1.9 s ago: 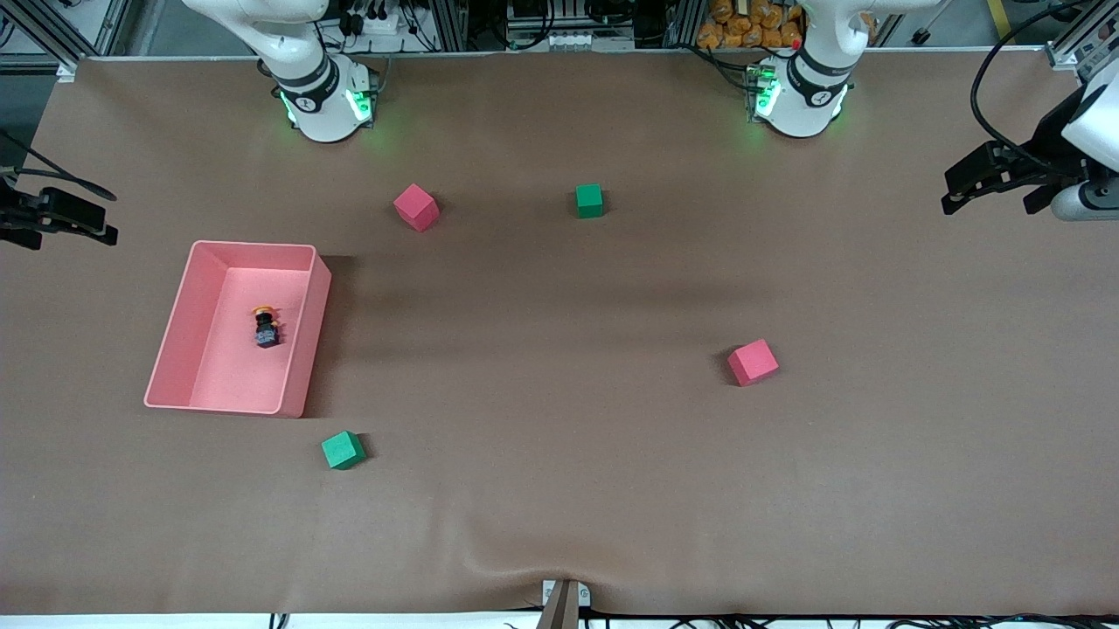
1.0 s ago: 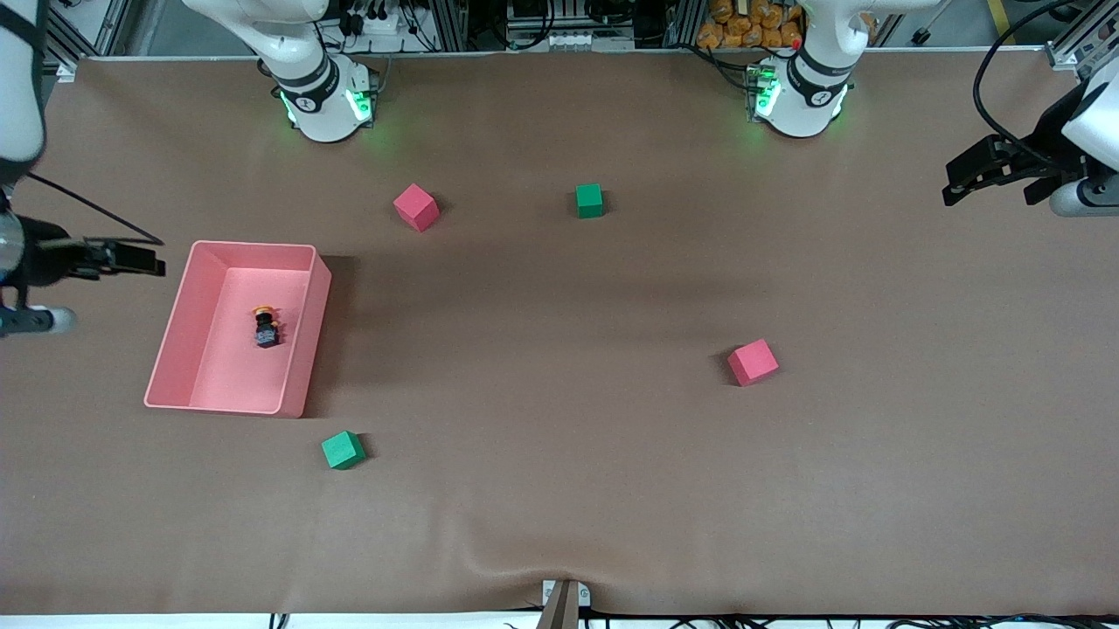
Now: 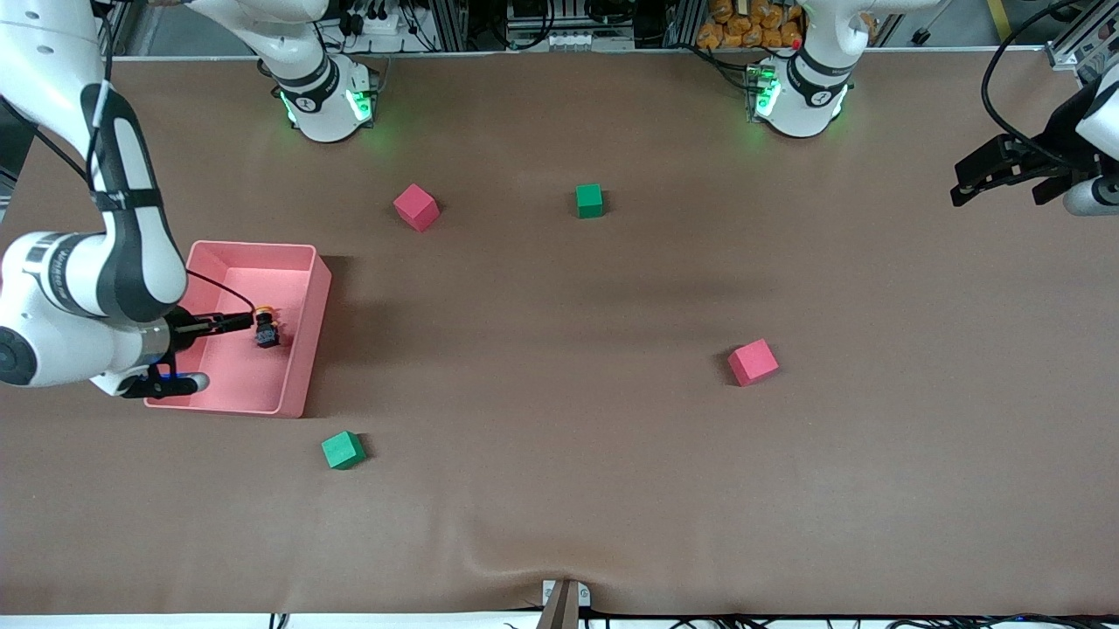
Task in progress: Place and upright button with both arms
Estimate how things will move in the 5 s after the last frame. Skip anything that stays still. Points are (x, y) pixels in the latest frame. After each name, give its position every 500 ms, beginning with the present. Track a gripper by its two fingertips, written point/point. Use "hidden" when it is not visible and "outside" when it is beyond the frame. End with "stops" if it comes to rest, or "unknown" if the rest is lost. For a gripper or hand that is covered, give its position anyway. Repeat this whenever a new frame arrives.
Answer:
black push button with orange cap: (266, 327) (266, 327) (266, 327) (266, 327) (266, 327) (266, 327) (267, 327) (255, 330) (241, 334) (268, 334) (396, 325)
robot's right gripper: (203, 322)/(249, 318) (225, 328)/(269, 323) (228, 316)/(269, 311) (243, 324)/(284, 319) (246, 321)/(286, 316) (255, 314)/(285, 310) (263, 312)/(281, 309) (258, 303)/(276, 300) (224, 309)/(244, 306) (260, 326)/(282, 319) (390, 314)/(413, 308)

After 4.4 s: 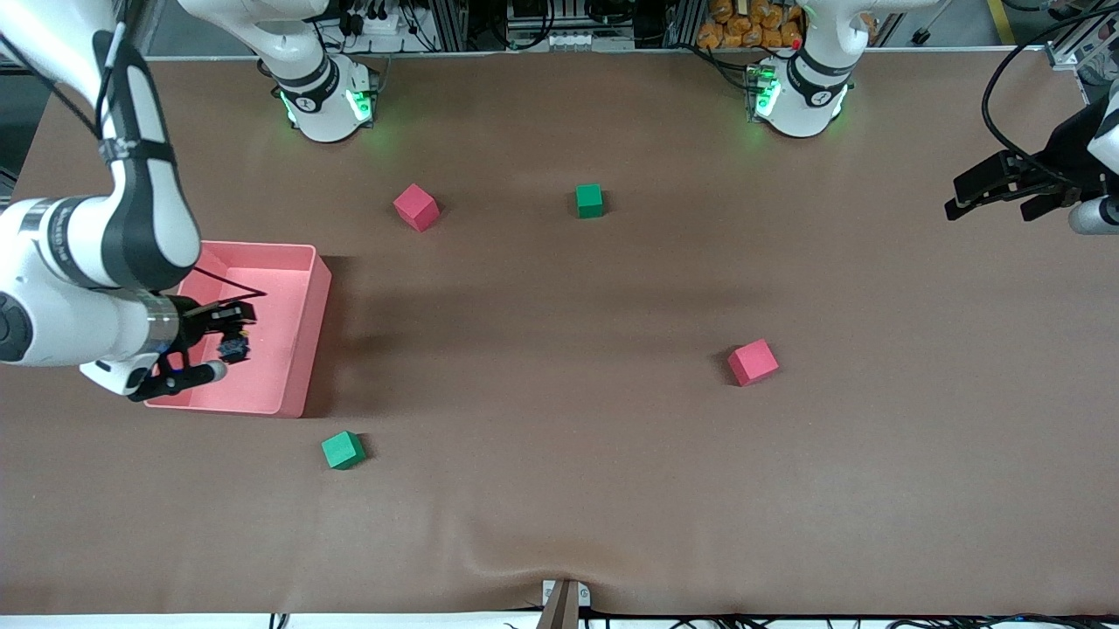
black push button with orange cap: (231, 337) (359, 328) (467, 320) (536, 316) (545, 317) (547, 319) stops
robot's left gripper: (951, 214)/(1021, 214) (961, 216)/(1031, 214) (963, 229)/(1031, 225) (898, 265)/(965, 267) (827, 316)/(889, 322) (776, 340)/(836, 336) (728, 349)/(785, 338) (709, 357)/(765, 342) (672, 357)/(724, 337) (650, 369)/(702, 352) (603, 369)/(653, 355)
robot's right gripper: (232, 325)/(254, 318) (350, 315)/(372, 307) (466, 304)/(488, 301) (533, 300)/(554, 298) (533, 299)/(553, 299) (540, 299)/(559, 299) (543, 306)/(563, 306) (530, 318)/(573, 319) (491, 345)/(540, 343) (345, 309)/(403, 306) (193, 304)/(255, 298)

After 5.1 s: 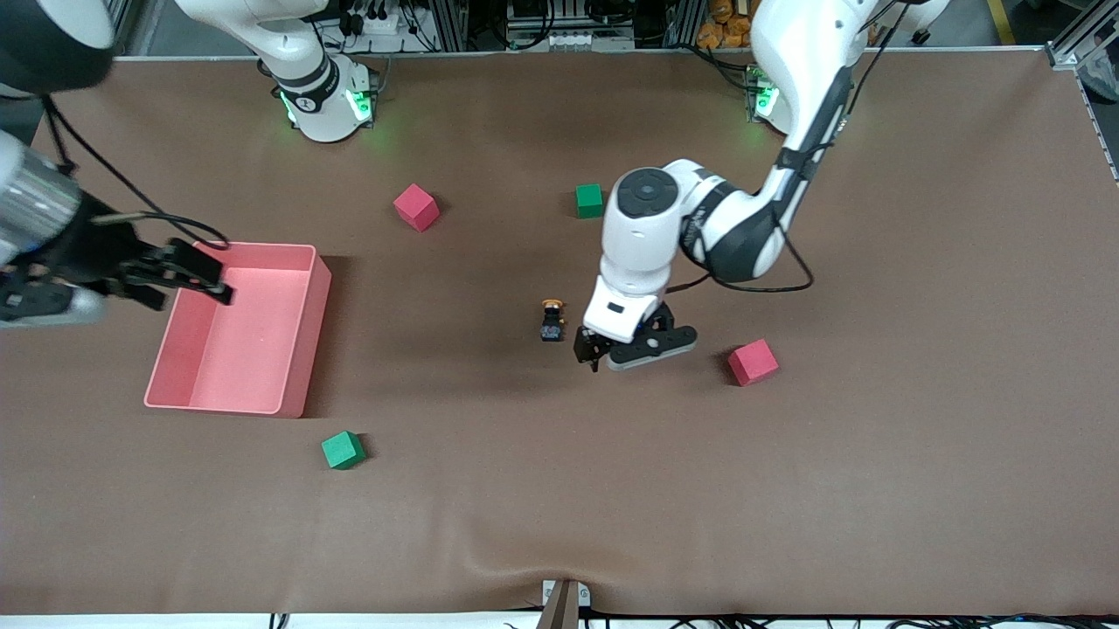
black push button with orange cap: (553, 321) (553, 321) (553, 321) (553, 321) (553, 321) (553, 321) (553, 321) (553, 322) (553, 322) (553, 323) (530, 319)
robot's left gripper: (595, 368)/(645, 354) (578, 366)/(627, 354) (539, 345)/(584, 341) (536, 339)/(575, 340) (532, 328)/(567, 330) (533, 327)/(566, 327) (535, 328)/(565, 328) (538, 328)/(567, 328) (542, 329)/(563, 329) (539, 331)/(559, 330) (514, 335)/(533, 330)
robot's right gripper: (168, 304)/(231, 298) (59, 259)/(131, 258) (38, 260)/(111, 257) (52, 252)/(121, 251) (57, 247)/(125, 246) (42, 243)/(115, 243) (49, 237)/(121, 237) stops

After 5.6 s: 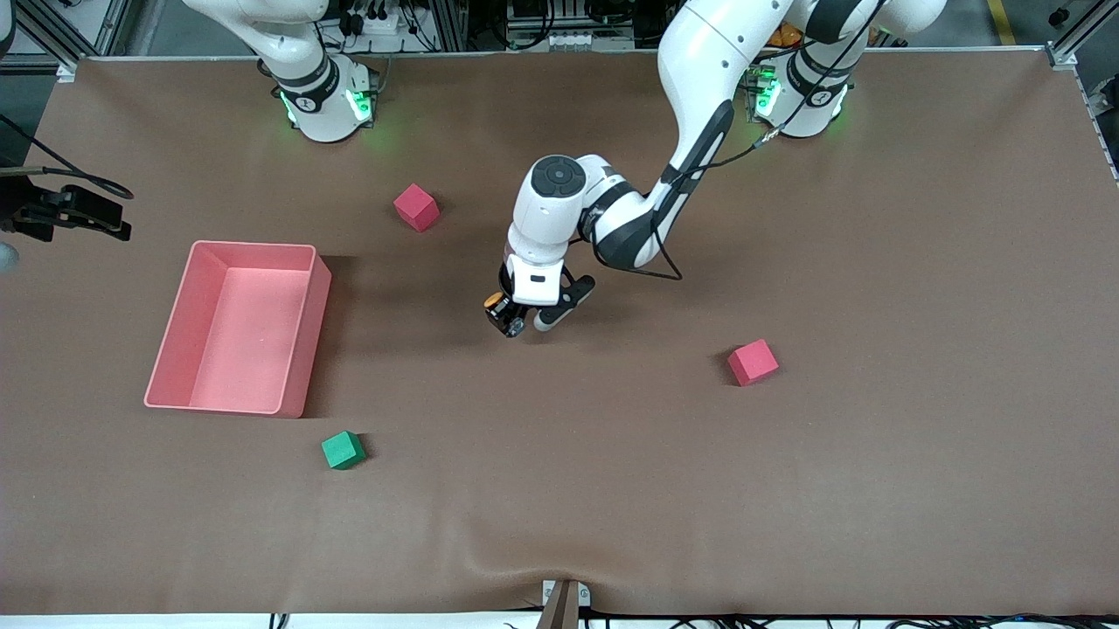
robot's left gripper: (501, 329)/(516, 317) (496, 322)/(505, 306) (500, 324)/(504, 306) (496, 327)/(500, 309) (497, 327)/(502, 309) (502, 332)/(510, 304) (518, 351)/(527, 309) (579, 401)/(585, 354) (701, 429)/(718, 379) (821, 407)/(859, 375) (898, 325)/(956, 303)

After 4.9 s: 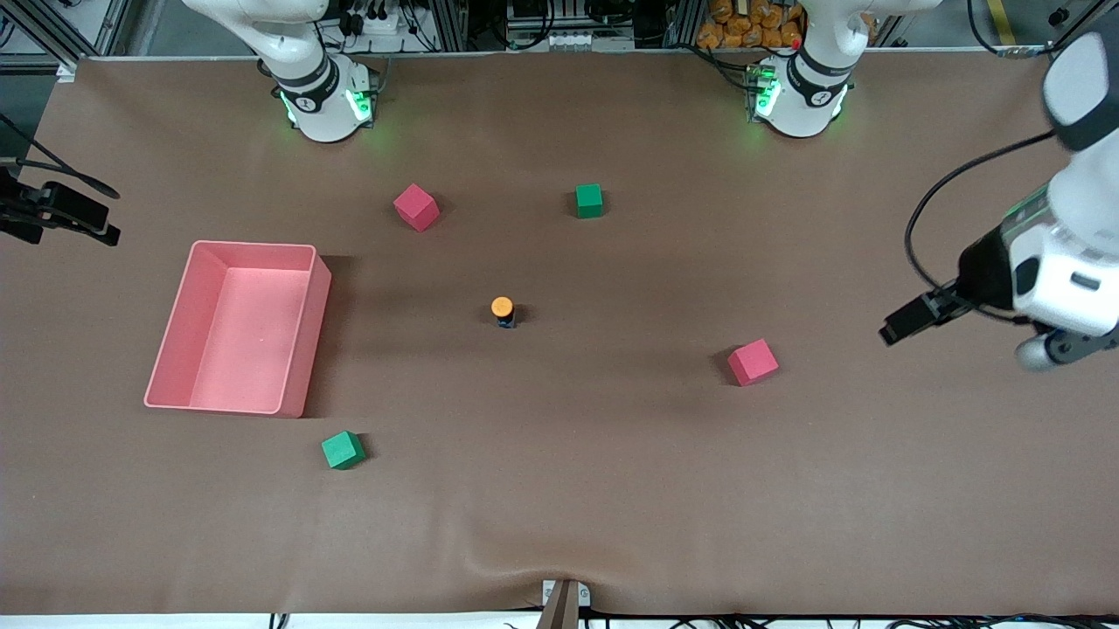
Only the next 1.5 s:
robot's left gripper: (888, 337)/(945, 313) (973, 265)/(1039, 251) (960, 216)/(1031, 204) unknown

